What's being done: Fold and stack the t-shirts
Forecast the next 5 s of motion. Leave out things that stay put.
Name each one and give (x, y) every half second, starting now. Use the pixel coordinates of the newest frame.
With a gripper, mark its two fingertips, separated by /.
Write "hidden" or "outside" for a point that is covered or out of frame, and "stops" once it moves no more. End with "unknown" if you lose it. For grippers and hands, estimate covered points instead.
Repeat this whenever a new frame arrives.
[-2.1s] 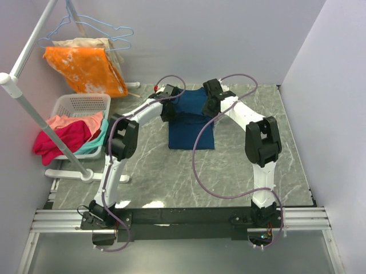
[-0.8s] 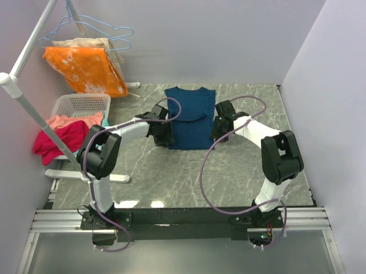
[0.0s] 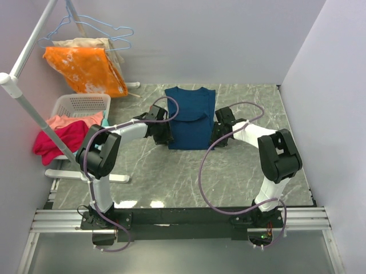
dark blue t-shirt: (191, 118) (191, 121) (191, 123) (190, 126) (189, 128) (189, 129) (188, 126) stops
robot's left gripper: (168, 144)/(174, 142) (173, 145)/(173, 145) (170, 141)/(170, 141) (167, 137)/(167, 137) (165, 132)/(165, 132) (167, 119)/(167, 119) (167, 113)/(167, 113) (162, 111)/(171, 108) (161, 100)/(169, 96) (170, 119)/(178, 118) (170, 118)/(179, 116)
robot's right gripper: (210, 144)/(214, 146) (210, 146)/(210, 146) (211, 147)/(211, 147) (214, 141)/(214, 141) (216, 136)/(216, 136) (214, 122)/(214, 122) (208, 110)/(208, 110) (205, 107)/(208, 109) (211, 102)/(214, 104) (199, 121)/(203, 122) (193, 113)/(197, 114)

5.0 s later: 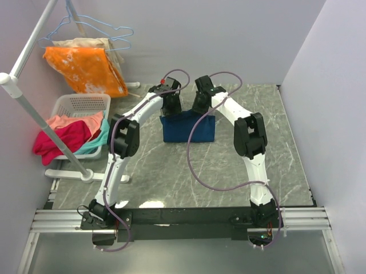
dark blue t-shirt: (188, 126) (188, 124) (188, 123) (188, 123) (188, 123) (188, 123) (188, 123) (191, 121) (195, 117) (211, 108) (239, 102)
robot's left gripper: (170, 118)/(179, 116) (164, 105)/(173, 102) (170, 106)/(180, 105) (165, 116)/(174, 114) (159, 115)/(169, 113) (147, 109)/(157, 106) (142, 108)/(152, 104) (139, 109)/(149, 105) stops
robot's right gripper: (193, 113)/(197, 114) (197, 107)/(200, 109) (199, 107)/(201, 108) (207, 107)/(211, 109) (211, 119)/(224, 124) (206, 119)/(219, 124) (203, 125)/(216, 130) (200, 128)/(202, 129) (206, 123)/(206, 123) (225, 103)/(225, 103) (255, 102)/(255, 102)

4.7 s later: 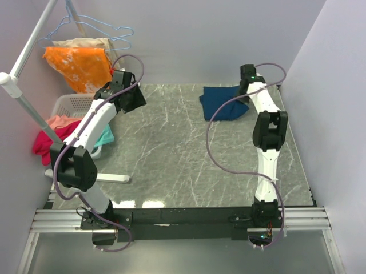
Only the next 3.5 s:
dark blue t-shirt: (224, 103) (252, 100) (270, 97) stops
robot's left gripper: (135, 109)/(145, 104) (139, 113)/(149, 109) (143, 112)/(152, 108) (144, 111)/(153, 107) (143, 113)/(154, 108) (137, 112)/(154, 107) (135, 118)/(152, 113) unknown
robot's right gripper: (239, 103)/(239, 103) (267, 100)/(267, 100) (279, 93)/(279, 93) (278, 88)/(290, 93) (258, 88)/(270, 92) (226, 100)/(239, 104) (215, 122)/(231, 125) unknown

